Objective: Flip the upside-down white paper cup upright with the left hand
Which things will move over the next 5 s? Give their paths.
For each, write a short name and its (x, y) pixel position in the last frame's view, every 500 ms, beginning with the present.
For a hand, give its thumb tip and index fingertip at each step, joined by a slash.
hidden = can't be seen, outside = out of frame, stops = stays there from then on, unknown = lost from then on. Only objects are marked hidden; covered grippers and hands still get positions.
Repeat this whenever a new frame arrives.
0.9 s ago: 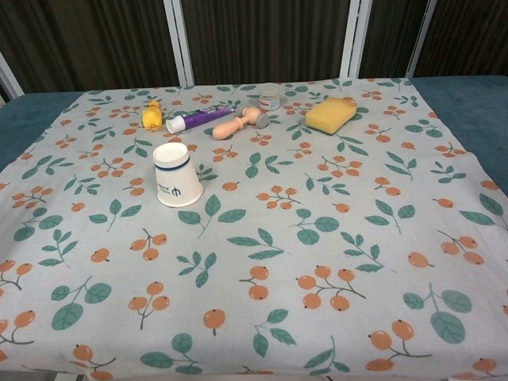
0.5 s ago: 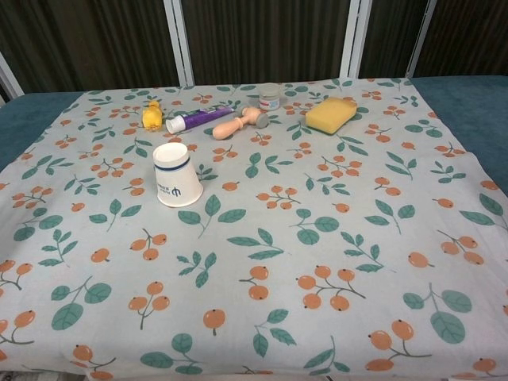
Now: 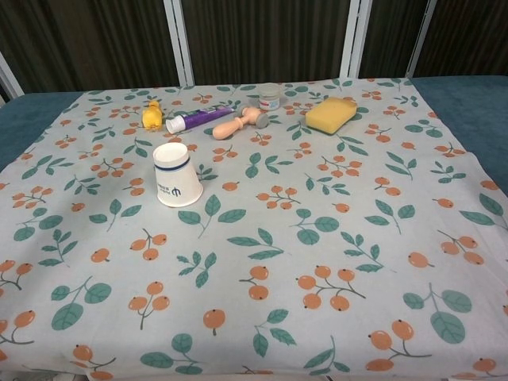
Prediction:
white paper cup: (177, 175) (177, 175) (177, 175) (177, 175) (187, 169) (189, 162) (190, 165) (188, 173) stops
five-fingered robot hand: outside (115, 147)/(161, 83) (151, 182)/(201, 135) (161, 178)/(196, 152) (172, 171)/(197, 146) (174, 165)/(188, 138) (175, 170)/(182, 141) (172, 183)/(181, 149) (178, 182)/(199, 129) (185, 188)/(223, 132) (186, 195)/(230, 150)

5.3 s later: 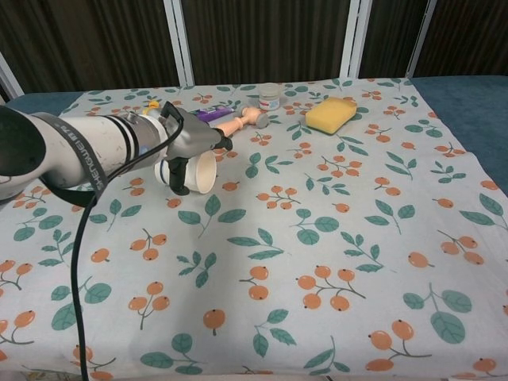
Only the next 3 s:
white paper cup: (187, 171) (189, 169) (198, 157) (199, 141) (180, 155) (176, 164) (170, 166)
five-fingered robot hand: (187, 192)/(230, 148) (194, 184)/(221, 159) (208, 163)/(222, 149) (203, 138)/(214, 120) (179, 154)/(187, 127) (152, 170)/(162, 123) (88, 176)/(110, 104)

